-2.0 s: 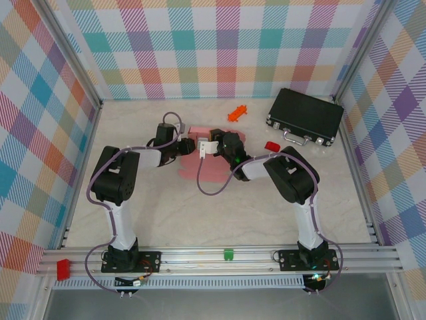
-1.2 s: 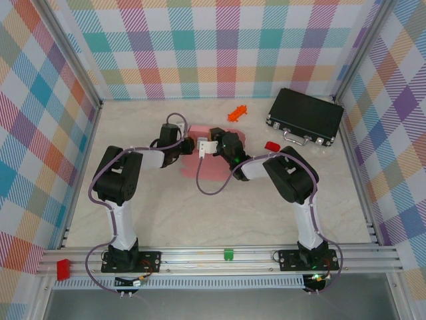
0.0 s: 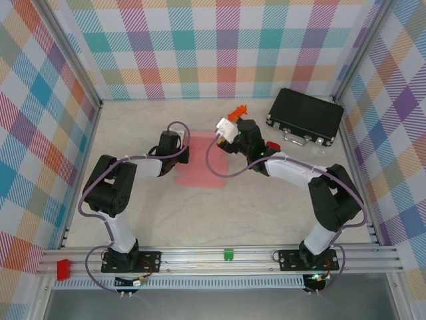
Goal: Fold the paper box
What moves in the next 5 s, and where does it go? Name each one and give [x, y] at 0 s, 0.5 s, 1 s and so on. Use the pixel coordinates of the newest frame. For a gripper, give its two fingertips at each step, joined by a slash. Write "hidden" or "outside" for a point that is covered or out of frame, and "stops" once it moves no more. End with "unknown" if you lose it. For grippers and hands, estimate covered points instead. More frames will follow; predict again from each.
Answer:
robot's right gripper: [222, 137]/[234, 122] [248, 129]/[262, 122] [239, 141]/[249, 135] [230, 147]/[239, 140] [223, 150]/[229, 143] [219, 148]/[226, 142] [215, 146]/[223, 141] [215, 143]/[222, 139] [219, 142]/[223, 140] [218, 139]/[221, 137] [218, 137]/[221, 136]

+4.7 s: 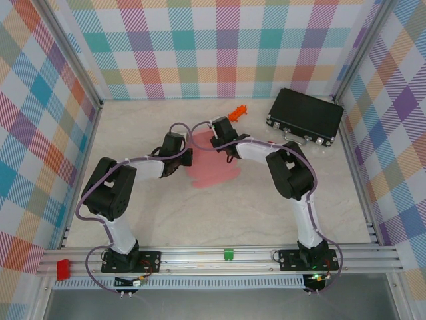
pink paper box: [209, 159] [210, 157] [210, 157] [209, 158] [209, 159] [208, 161] [208, 162] [208, 156] [206, 147] stops
robot's right gripper: [218, 139]/[221, 137] [218, 136]/[220, 135] [219, 135]/[220, 134] [218, 136]/[220, 135] [217, 143]/[225, 139] [216, 148]/[229, 141] [216, 154]/[233, 146] [221, 156]/[239, 151] [228, 165]/[244, 167] [226, 162]/[236, 167] [222, 160]/[228, 164]

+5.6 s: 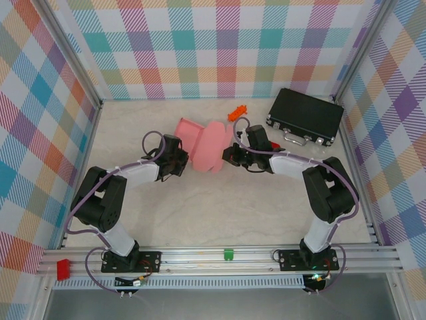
pink paper box: [205, 145] [207, 146] [210, 143] [212, 146] [213, 152] [211, 154] [212, 155] [214, 155] [214, 155] [224, 150] [228, 148]
robot's left gripper: [186, 160]/[186, 159] [185, 165]/[190, 153] [176, 159]/[185, 143] [173, 155]/[190, 147] [181, 158]/[195, 153] [187, 160]/[197, 156] [188, 163]/[199, 158] [178, 154]/[192, 148] [187, 169]/[199, 163] [206, 171]/[216, 165] [198, 163]/[213, 158]
robot's right gripper: [221, 157]/[222, 158] [224, 159]/[225, 159] [228, 153]/[228, 153] [233, 150]/[233, 150] [232, 153]/[232, 153] [227, 147]/[231, 147] [226, 139]/[235, 138] [232, 133]/[243, 132] [249, 153]/[263, 153] [249, 167]/[261, 169] [248, 176]/[259, 180]

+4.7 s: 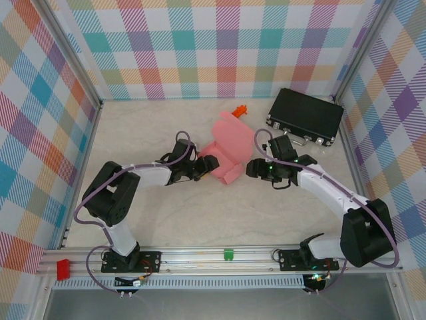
robot's left gripper: [209, 172]/[219, 166] [186, 149]/[202, 145] [192, 143]/[204, 143] [200, 148]/[210, 147] [202, 159]/[211, 157] [203, 170]/[212, 168] [206, 179]/[216, 177] [206, 181]/[216, 179] [203, 175]/[214, 174] stops
robot's right gripper: [249, 171]/[261, 174] [246, 176]/[256, 182] [240, 175]/[248, 181] [236, 176]/[242, 181] [234, 171]/[238, 176] [235, 172]/[241, 176] [239, 175]/[245, 177] [241, 175]/[249, 176] [241, 172]/[248, 173] stops

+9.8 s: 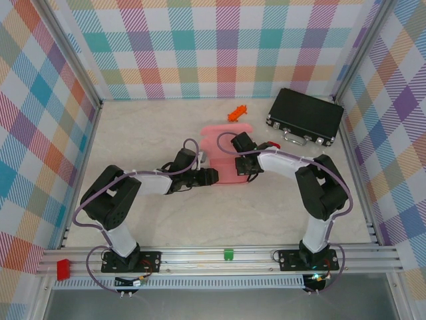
robot's left gripper: [209, 178]/[218, 177] [209, 178]/[218, 177] [209, 178]/[218, 177] [209, 178]/[218, 177] [209, 178]/[218, 177] [209, 178]/[218, 177] [209, 178]/[218, 177] [209, 179]/[218, 178] [209, 177]/[218, 176] [211, 168]/[220, 167] [211, 169]/[220, 168]
robot's right gripper: [246, 168]/[248, 168] [247, 168]/[249, 168] [248, 167]/[250, 167] [249, 166]/[251, 166] stops

